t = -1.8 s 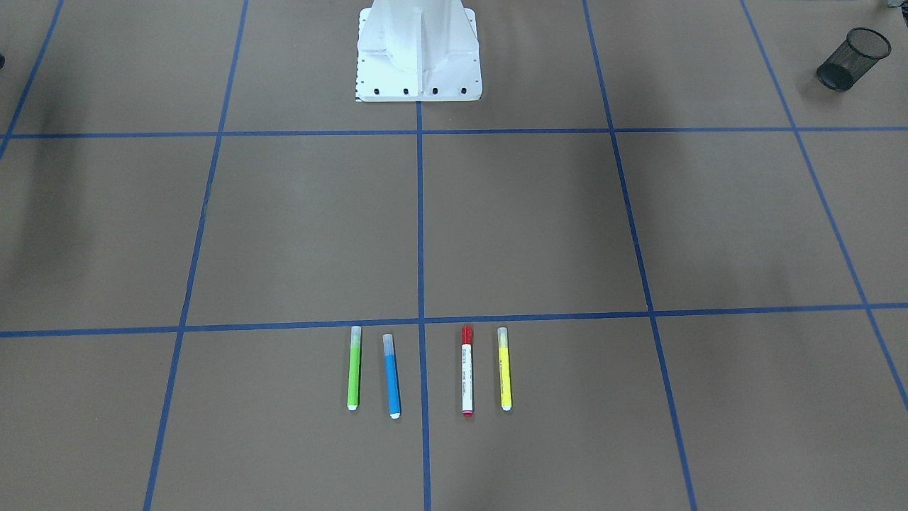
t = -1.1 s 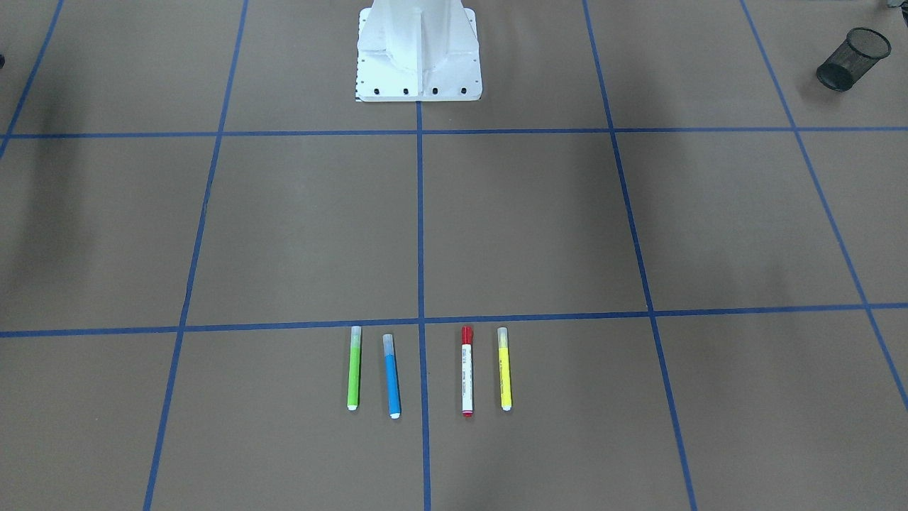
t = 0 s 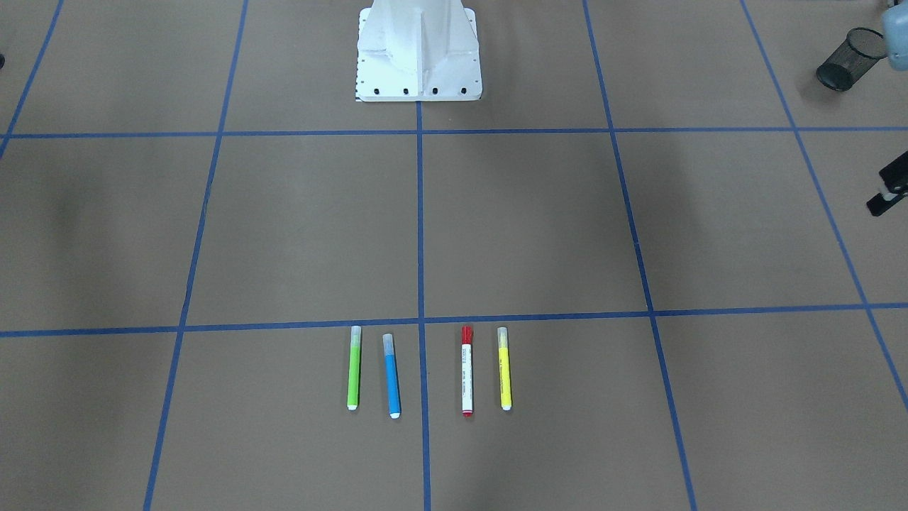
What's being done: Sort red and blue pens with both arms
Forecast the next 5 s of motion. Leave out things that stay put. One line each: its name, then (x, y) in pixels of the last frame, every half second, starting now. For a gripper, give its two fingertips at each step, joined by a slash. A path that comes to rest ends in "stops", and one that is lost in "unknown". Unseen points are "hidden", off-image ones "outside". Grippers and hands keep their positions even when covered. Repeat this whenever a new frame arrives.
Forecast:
robot's left gripper: outside/(874, 220) (824, 267)/(762, 247) (698, 283)/(638, 268) (585, 280)/(531, 266) (542, 306)/(487, 305) (509, 339)/(460, 338) (484, 329)/(448, 328) (476, 332)/(451, 331) (477, 334)/(454, 333) stops
robot's right gripper: outside (10, 229)/outside (95, 248)/(21, 267) (136, 253)/(67, 269) (139, 253)/(70, 270) (141, 254)/(72, 270) stops

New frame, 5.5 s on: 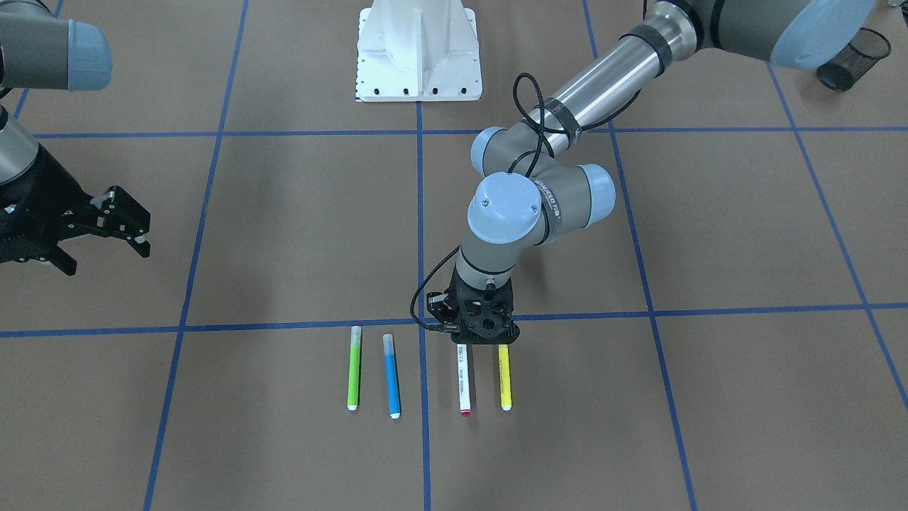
red and white marker: (463, 370) (467, 352) hidden hidden hidden hidden hidden hidden hidden hidden (893, 4)
robot's left gripper: (464, 330)/(454, 330) (463, 311)/(452, 311) (535, 248)/(523, 247) (687, 173)/(672, 172) (882, 135)/(864, 133) outside outside outside outside outside outside

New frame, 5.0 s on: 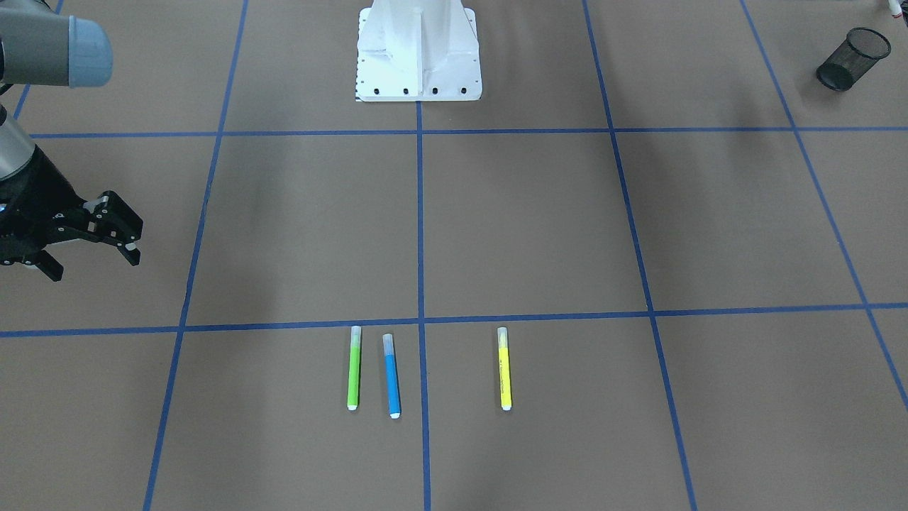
red and white marker: (894, 4) (877, 7) (869, 11) (863, 23) (857, 44) (854, 53) stops
robot's left gripper: outside outside outside (859, 1)/(864, 5) outside/(872, 9) outside/(901, 4) outside outside outside outside outside
robot's right gripper: (136, 262)/(64, 276) (137, 263)/(66, 278) (136, 264)/(63, 279) (136, 264)/(63, 279) (136, 264)/(63, 280) (135, 265)/(63, 280) (134, 267)/(63, 282) (136, 269)/(64, 283) (171, 264)/(103, 279) (264, 280)/(201, 290) (352, 321)/(291, 326)

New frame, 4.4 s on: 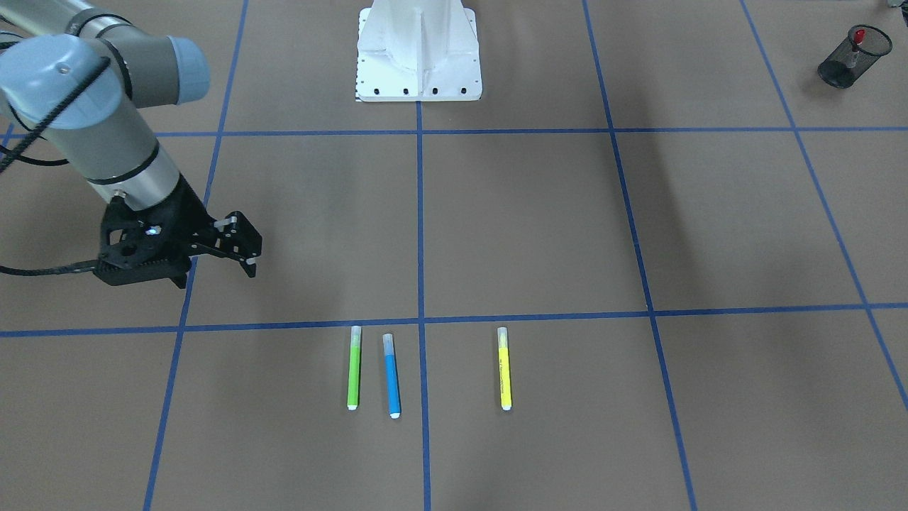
blue pen: (392, 376) (392, 376) (392, 376) (392, 376) (391, 376) (390, 376) (388, 376) (384, 374) (379, 373) (272, 340) (165, 308)
robot's left gripper: outside outside outside outside outside outside outside outside outside outside outside/(904, 160)
robot's right gripper: (248, 274)/(185, 284) (336, 315)/(275, 320) (405, 336)/(348, 339) (423, 344)/(369, 348) (409, 350)/(378, 352) (400, 351)/(381, 353) (397, 351)/(387, 352) (410, 352)/(400, 353) (385, 341)/(374, 342) (300, 308)/(289, 309) (191, 263)/(178, 265)

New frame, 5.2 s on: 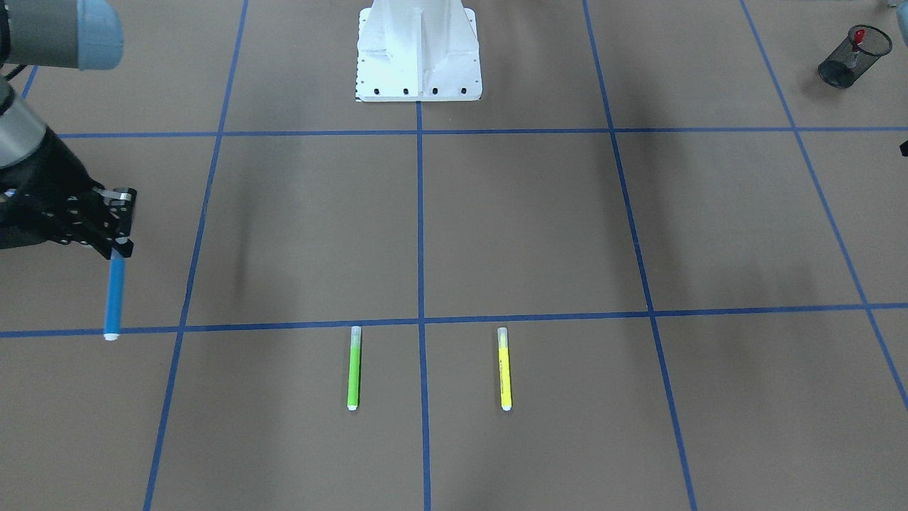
robot's left gripper: outside/(904, 161) outside/(905, 163) outside/(893, 160) outside/(892, 160) outside/(891, 160) outside/(888, 158) outside/(888, 156) outside/(880, 155) stops
robot's right gripper: (130, 253)/(118, 255) outside outside outside outside outside outside outside outside outside outside

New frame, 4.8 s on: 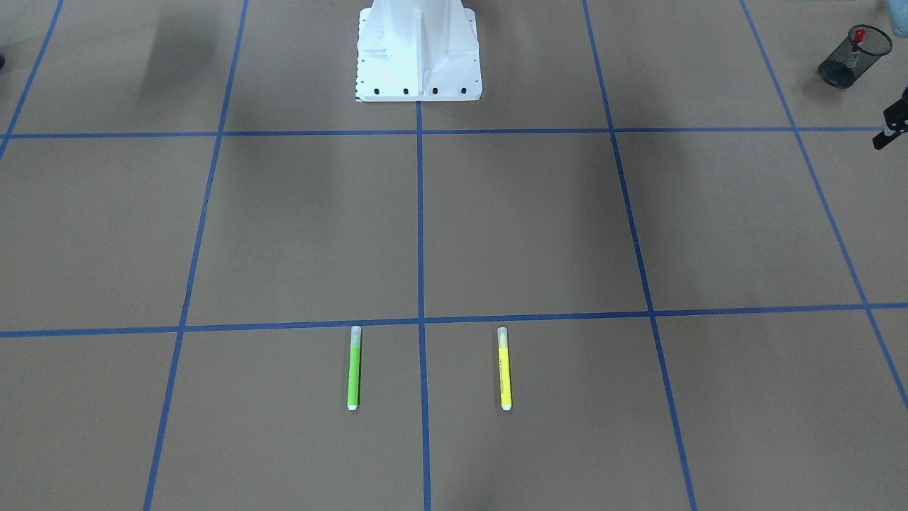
robot's left gripper: outside/(877, 155) outside/(877, 154) outside/(877, 154) outside/(877, 154) outside/(878, 154) outside/(879, 152) outside/(882, 148) outside/(885, 142) outside/(884, 138) stops

